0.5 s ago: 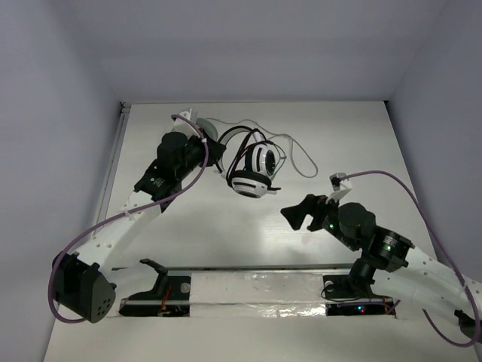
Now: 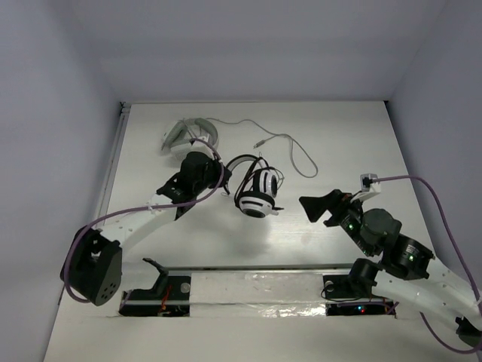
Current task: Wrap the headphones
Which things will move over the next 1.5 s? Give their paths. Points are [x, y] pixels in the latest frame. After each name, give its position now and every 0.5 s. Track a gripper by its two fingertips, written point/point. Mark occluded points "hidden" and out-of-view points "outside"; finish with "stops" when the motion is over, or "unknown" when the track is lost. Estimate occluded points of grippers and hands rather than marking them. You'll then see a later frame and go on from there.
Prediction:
robot's left gripper: [228, 171]/[229, 171] [231, 180]/[233, 180] [219, 167]/[242, 162] [182, 154]/[205, 148]
robot's right gripper: [302, 195]/[321, 196] [296, 193]/[317, 193] [300, 191]/[321, 191] [373, 172]/[383, 171]

